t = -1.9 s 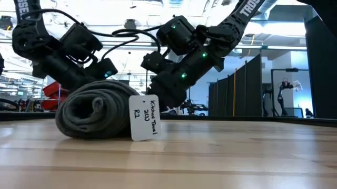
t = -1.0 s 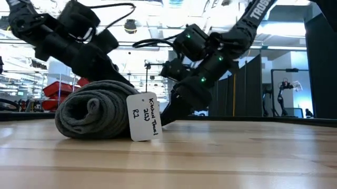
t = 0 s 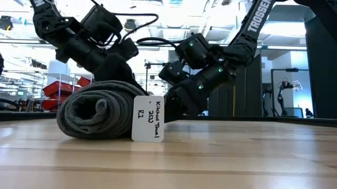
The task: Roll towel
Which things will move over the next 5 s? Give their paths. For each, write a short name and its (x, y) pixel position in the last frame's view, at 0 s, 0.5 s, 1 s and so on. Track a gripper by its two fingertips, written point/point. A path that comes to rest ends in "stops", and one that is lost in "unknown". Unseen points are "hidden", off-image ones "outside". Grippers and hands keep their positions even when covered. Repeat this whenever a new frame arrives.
gray towel with white tag: (105, 110) (104, 110) (107, 110) (110, 110) (113, 110) (124, 111) (140, 111) (143, 111) (143, 111) (143, 111) (147, 117)
left gripper: (147, 101)/(150, 98) (123, 102)/(127, 99) (116, 120)/(120, 117) (119, 121)/(123, 118) (120, 120)/(124, 117) (125, 120)/(129, 117) (131, 118)/(134, 116) (136, 107)/(139, 104) (141, 92)/(143, 89) (145, 78)/(147, 73) (151, 99)/(153, 91)
right gripper: (147, 125)/(146, 122) (150, 125)/(148, 122) (144, 124)/(142, 121) (147, 123)/(145, 120) (152, 124)/(150, 121) (151, 121)/(149, 118) (149, 116)/(147, 114) (145, 114)/(144, 111) (140, 112)/(141, 109) (136, 110)/(138, 107) (138, 115)/(139, 112)

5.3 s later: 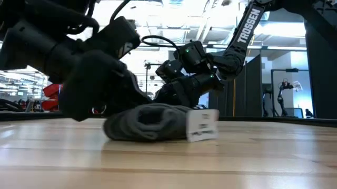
gray towel with white tag: (151, 122) (144, 117) stops
left gripper: (155, 117)/(157, 107) (148, 69)/(151, 67) outside (120, 43)/(120, 39) (113, 58)/(112, 55) (105, 70)/(104, 68) (98, 67)/(97, 65) (97, 62)/(97, 59) (94, 50)/(93, 48) stops
right gripper: (141, 119)/(141, 115) (151, 57)/(153, 55) (211, 37)/(210, 34) (234, 41)/(235, 39) (246, 54)/(248, 51) (249, 66)/(251, 64) (252, 75)/(253, 73) (253, 81)/(254, 79) (258, 80)/(259, 78) (261, 55)/(262, 53) (260, 55)/(261, 53)

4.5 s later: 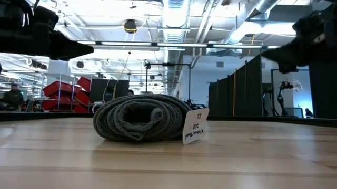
left gripper: (94, 50)/(93, 48) (93, 49)/(92, 47) (90, 44)/(89, 42) stops

